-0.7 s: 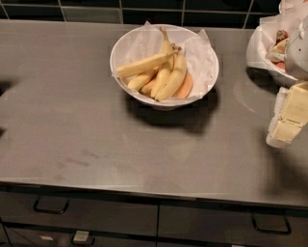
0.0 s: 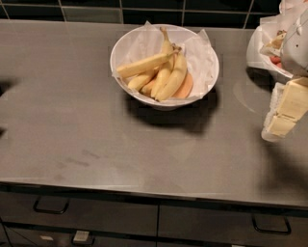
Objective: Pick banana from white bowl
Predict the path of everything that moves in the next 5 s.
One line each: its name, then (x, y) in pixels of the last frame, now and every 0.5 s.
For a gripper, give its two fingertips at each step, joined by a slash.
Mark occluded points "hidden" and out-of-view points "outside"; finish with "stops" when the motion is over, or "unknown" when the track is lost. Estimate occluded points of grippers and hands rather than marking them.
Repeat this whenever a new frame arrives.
robot gripper: (269, 137)/(261, 51) (251, 123)/(242, 44) (233, 110)/(222, 38) (214, 98)/(199, 32) (195, 87)/(176, 26) (179, 79)/(157, 23) (168, 78)/(146, 23) (162, 81)/(142, 27) (154, 87)/(136, 37) (152, 85)/(136, 41) (144, 81)/(134, 55)

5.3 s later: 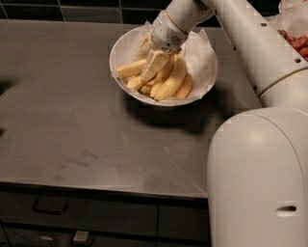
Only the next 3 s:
yellow banana: (145, 65) (145, 65) (146, 65) (155, 55) (167, 55) (177, 61) (186, 73)
robot gripper: (143, 80)/(136, 57) (141, 74)/(137, 59) (141, 73)/(137, 58) (149, 62)/(145, 48) (159, 62)/(155, 48) (168, 68)/(164, 53) (175, 80)/(171, 64)

